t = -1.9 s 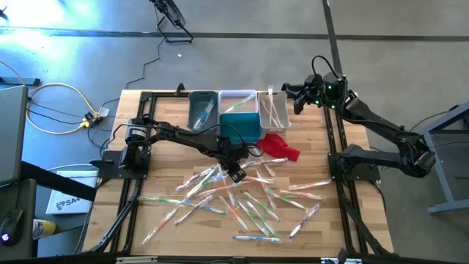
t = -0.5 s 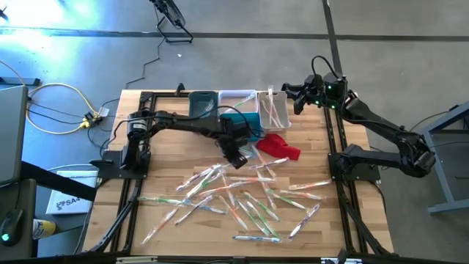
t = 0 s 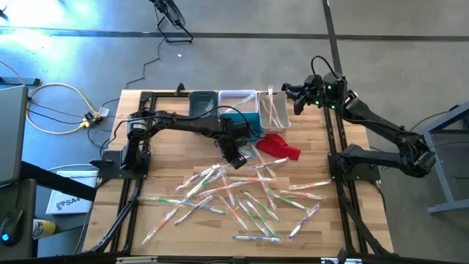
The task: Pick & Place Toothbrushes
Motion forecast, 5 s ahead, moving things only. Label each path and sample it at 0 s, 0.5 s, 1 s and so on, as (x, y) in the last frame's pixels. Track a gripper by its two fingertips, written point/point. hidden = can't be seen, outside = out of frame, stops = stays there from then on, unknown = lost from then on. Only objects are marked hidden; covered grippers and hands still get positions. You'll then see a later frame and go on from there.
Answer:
blue wrapped toothbrush: (232, 162) (232, 161) (229, 142) (209, 110) (203, 89) (204, 86) (203, 99) (203, 112) stops
robot's left gripper: (235, 164)/(235, 164) (234, 164)/(235, 165) (231, 141)/(232, 142) (217, 104)/(218, 105) (207, 85)/(208, 85) (206, 86)/(207, 86) (205, 106)/(206, 106) (205, 109)/(206, 109) (202, 112)/(202, 112) stops

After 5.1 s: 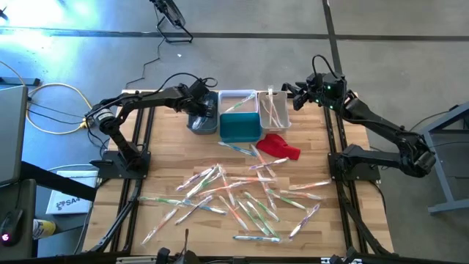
robot's left gripper: (200, 112)/(204, 113) (200, 111)/(206, 113) (203, 108)/(209, 109) (204, 108)/(210, 109) (205, 91)/(210, 93) (207, 89)/(213, 92) (225, 106)/(229, 111) (228, 113)/(232, 119) (228, 113)/(232, 119) (227, 111)/(231, 117) (225, 114)/(229, 120)
robot's right gripper: (291, 87)/(295, 84) (291, 87)/(295, 84) (291, 87)/(295, 84) (291, 87)/(295, 84) (291, 87)/(295, 84) (291, 87)/(295, 84) (290, 88)/(294, 85) (286, 91)/(289, 88) (280, 92)/(283, 89) (277, 95)/(280, 92) (271, 105)/(275, 102)

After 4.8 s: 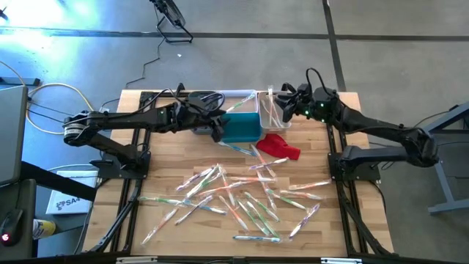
robot's left gripper: (226, 112)/(230, 118) (225, 114)/(228, 121) (225, 114)/(229, 119) (227, 122)/(232, 127) (233, 126)/(239, 129) (235, 139)/(241, 142) (235, 147)/(241, 149) (233, 147)/(240, 149) (234, 147)/(240, 148) (234, 151)/(240, 152) (234, 145)/(240, 146)
robot's right gripper: (274, 100)/(277, 97) (271, 109)/(274, 106) (272, 109)/(272, 109) (285, 105)/(285, 105) (295, 103)/(295, 103) stops

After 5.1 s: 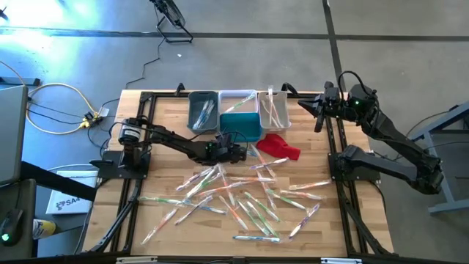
blue wrapped toothbrush: (237, 149) (235, 151) (228, 159) (226, 163) stops
robot's left gripper: (234, 144)/(240, 146) (234, 149)/(240, 150) (230, 162)/(236, 164) (231, 153)/(238, 157) (245, 141)/(250, 146) (254, 140)/(259, 146) (254, 140)/(258, 146) (250, 140)/(254, 146) (241, 140)/(245, 146) (228, 135)/(232, 141) (219, 136)/(223, 142)

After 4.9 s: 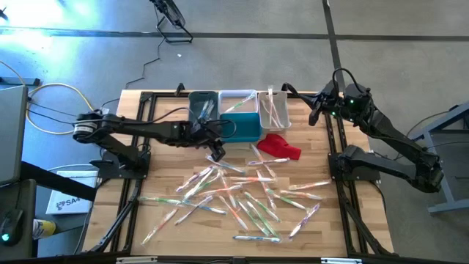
robot's left gripper: (221, 136)/(225, 142) (216, 136)/(220, 142) (218, 133)/(222, 139) (222, 131)/(226, 136) (228, 141)/(230, 148) (224, 145)/(226, 151) (223, 147)/(225, 153) (219, 148)/(221, 155) (218, 155)/(219, 162) (220, 159)/(221, 166) (220, 161)/(221, 168)

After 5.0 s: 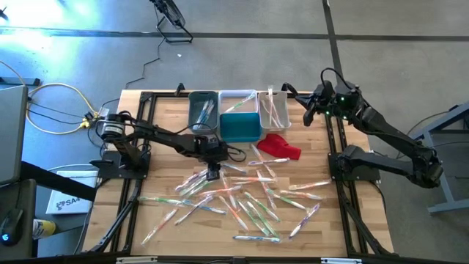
blue wrapped toothbrush: (226, 164) (227, 164) (228, 163) (228, 158) (228, 153) (222, 129) (209, 111) (202, 100) (202, 99) (205, 106) (204, 107)
robot's left gripper: (220, 161)/(221, 168) (221, 162)/(221, 167) (221, 164)/(221, 165) (220, 164)/(220, 164) (219, 154)/(219, 154) (211, 136)/(211, 136) (200, 125)/(200, 126) (193, 109)/(193, 109) (196, 107)/(197, 107) (203, 112)/(203, 112) (201, 112)/(202, 112)

